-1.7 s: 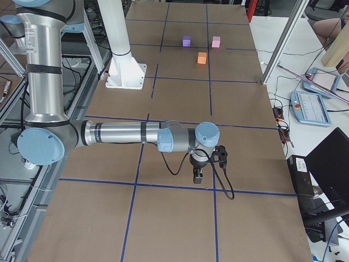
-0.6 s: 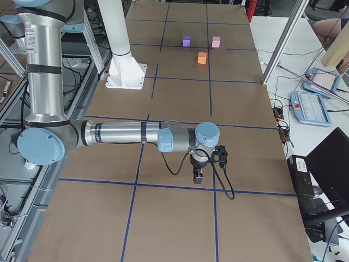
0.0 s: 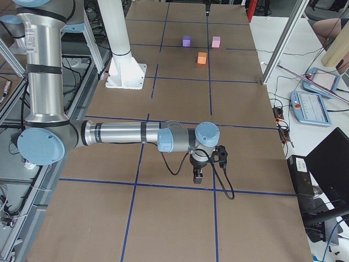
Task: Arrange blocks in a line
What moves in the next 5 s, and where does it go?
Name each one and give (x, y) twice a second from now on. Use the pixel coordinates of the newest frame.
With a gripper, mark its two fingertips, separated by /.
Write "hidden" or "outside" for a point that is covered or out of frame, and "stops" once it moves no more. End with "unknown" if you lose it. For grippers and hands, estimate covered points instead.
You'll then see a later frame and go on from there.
orange block: (202, 58) (202, 58) (202, 58) (202, 58) (202, 58) (202, 58) (202, 58) (203, 53) (203, 45) (204, 36) (204, 36)
robot's left gripper: (205, 13)/(204, 17) (201, 40)/(199, 45) (199, 49)/(198, 55) (198, 52)/(198, 59) (198, 54)/(199, 60) (199, 56)/(199, 62) (199, 58)/(199, 63) (203, 51)/(203, 55) (202, 37)/(202, 41) (200, 35)/(200, 38) (201, 38)/(201, 41)

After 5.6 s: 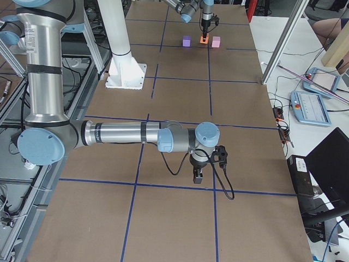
robot's left gripper: (201, 39)/(201, 43) (199, 41)/(199, 44) (199, 42)/(199, 45) (199, 42)/(199, 46) (199, 40)/(199, 45) (201, 34)/(201, 38) (205, 20)/(204, 26) (208, 8)/(206, 13) outside outside outside

